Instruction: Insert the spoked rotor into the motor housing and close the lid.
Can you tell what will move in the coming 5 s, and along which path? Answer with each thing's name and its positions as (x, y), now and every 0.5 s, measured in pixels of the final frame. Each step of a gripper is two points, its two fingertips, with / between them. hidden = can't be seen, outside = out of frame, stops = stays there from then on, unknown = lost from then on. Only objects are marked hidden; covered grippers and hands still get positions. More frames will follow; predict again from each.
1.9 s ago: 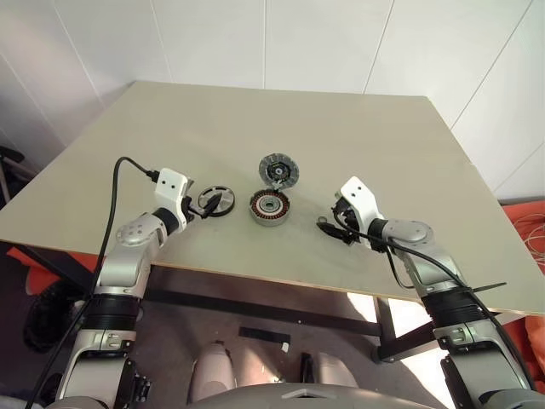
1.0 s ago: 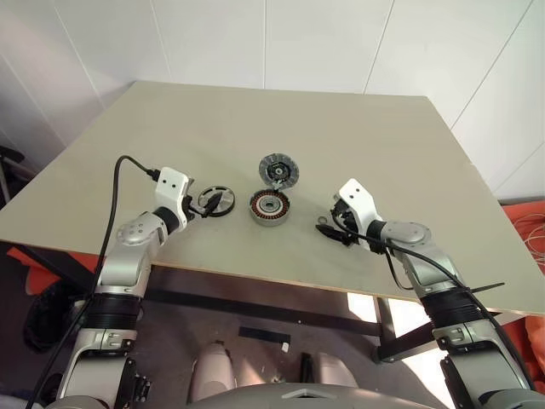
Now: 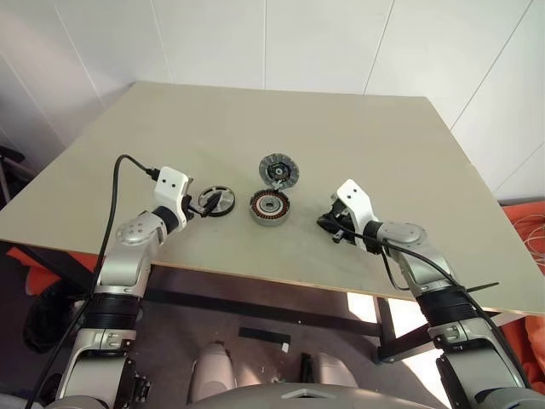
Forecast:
small metal ring: (322, 220) (315, 206) (272, 199) (268, 203) stops
right gripper: (317, 222)/(322, 217) (312, 208)/(315, 204) (269, 201)/(272, 197) (266, 204)/(269, 199) (266, 204)/(269, 200) (266, 204)/(269, 200) (266, 204)/(269, 200) (265, 204)/(269, 200) (264, 204)/(268, 200) (262, 207)/(271, 197) (263, 201)/(269, 196)

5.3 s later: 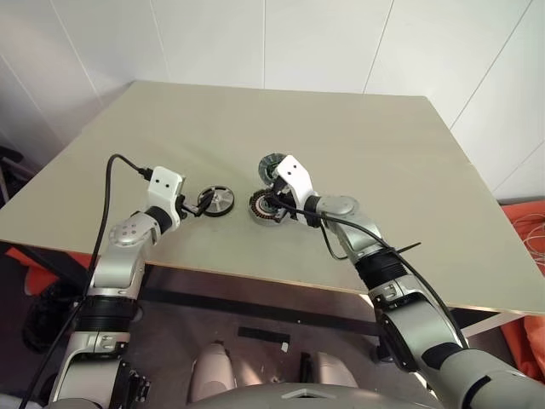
spoked rotor: (216, 201) (216, 201) (216, 201) (216, 201) (216, 201) (216, 201) (216, 201) (216, 201) (217, 201) (219, 202) (231, 200)
left gripper: (214, 191)/(185, 177) (212, 191)/(183, 177) (212, 191)/(183, 177) (211, 190)/(183, 176) (209, 191)/(180, 181) (211, 193)/(186, 194) (213, 194)/(198, 207) (218, 200)/(209, 213) (218, 195)/(212, 205) (217, 199)/(213, 205) (229, 198)/(225, 203)
right gripper: (264, 199)/(267, 195) (260, 203)/(264, 200) (261, 202)/(265, 198) (263, 199)/(267, 196) (267, 184)/(271, 180) (272, 185)/(276, 181) (282, 183)/(285, 180) (299, 180)/(302, 178) stops

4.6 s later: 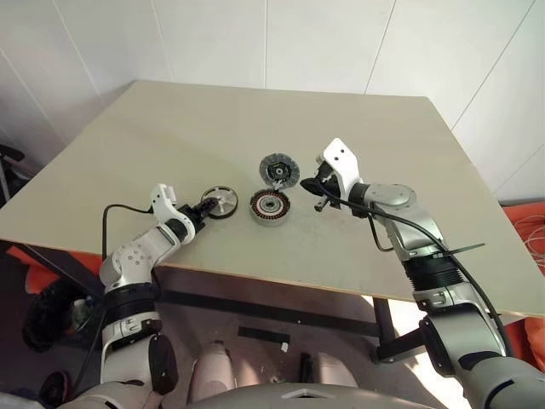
spoked rotor: (220, 202) (236, 199) (255, 194) (267, 193) (268, 196) (270, 198) (271, 199) (273, 202) (265, 203) (266, 208) (265, 210)
round gray motor lid: (278, 171) (278, 171) (278, 171) (278, 171) (278, 171) (278, 171) (280, 171) (280, 171) (271, 172) (284, 181) (286, 183)
left gripper: (218, 199)/(214, 205) (233, 197)/(229, 203) (251, 191)/(248, 198) (264, 189)/(260, 196) (265, 192)/(260, 199) (266, 193)/(261, 200) (268, 194)/(264, 201) (271, 187)/(259, 206) (266, 186)/(253, 207) (259, 185)/(246, 203) (240, 185)/(230, 196)

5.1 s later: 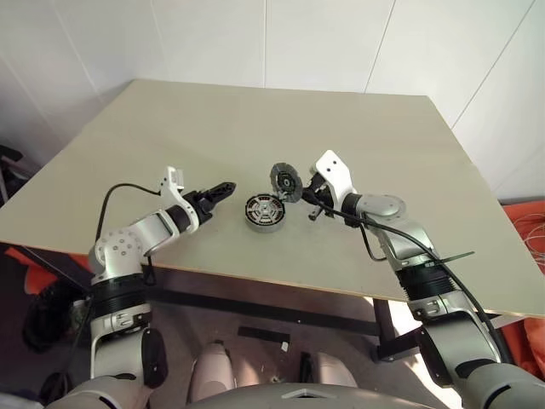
left gripper: (236, 185)/(227, 195) (238, 190)/(233, 196) (229, 189)/(227, 195) (227, 189)/(224, 195) (227, 186)/(224, 192) (227, 184)/(225, 190) (227, 183)/(224, 189) (226, 182)/(223, 188) (223, 177)/(221, 183) (221, 171)/(219, 177) (220, 172)/(217, 178)
right gripper: (299, 193)/(302, 190) (310, 210)/(313, 206) (268, 200)/(272, 197) (262, 209)/(266, 205) (263, 204)/(266, 200) (263, 199)/(266, 195) (264, 198)/(268, 195) (265, 207)/(268, 204) (285, 206)/(289, 202) (302, 210)/(306, 203) (311, 220)/(318, 196)

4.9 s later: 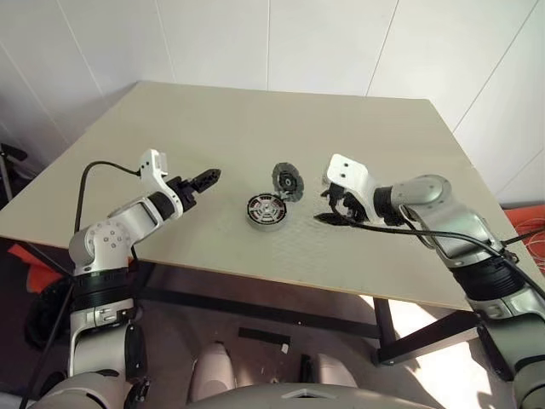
spoked rotor: (267, 210) (266, 209) (264, 209) (265, 209) (265, 209) (263, 210) (260, 210) (257, 210) (257, 210) (272, 209) (279, 207)
round gray motor lid: (288, 182) (287, 182) (285, 181) (286, 181) (286, 181) (284, 180) (279, 179) (276, 179) (276, 179) (292, 180) (303, 181)
left gripper: (221, 171)/(218, 177) (217, 174)/(215, 180) (213, 176)/(210, 182) (219, 180)/(216, 186) (220, 181)/(217, 187) (221, 181)/(219, 187) (222, 185)/(220, 191) (221, 186)/(218, 192) (223, 186)/(221, 192) (226, 185)/(224, 191) (230, 186)/(228, 192)
right gripper: (313, 217)/(321, 195) (299, 231)/(304, 202) (284, 243)/(287, 209) (272, 237)/(277, 204) (274, 240)/(278, 205) (277, 244)/(277, 209) (276, 240)/(272, 207) (272, 237)/(267, 209) (267, 229)/(266, 216) (284, 229)/(280, 216) (292, 227)/(286, 214)

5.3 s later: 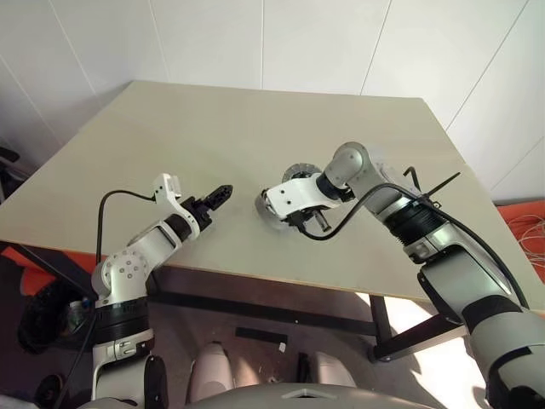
spoked rotor: (278, 204) (284, 211) (275, 213) (273, 212) (269, 212) (265, 215) (267, 215) (272, 215) (269, 214) stops
round motor housing: (275, 210) (280, 216) (273, 218) (271, 216) (268, 216) stops
round gray motor lid: (303, 181) (313, 196) (311, 212) (306, 209) (300, 208) (294, 206) (296, 203) (301, 203) (296, 203) (286, 204) (275, 205)
right gripper: (287, 224)/(282, 211) (288, 233)/(281, 217) (272, 233)/(272, 221) (262, 226)/(265, 219) (256, 225)/(259, 219) (247, 229)/(249, 224) (239, 171)/(240, 167) (318, 159)/(320, 155) (328, 188)/(328, 186) (304, 197)/(306, 194) (281, 205)/(283, 203)

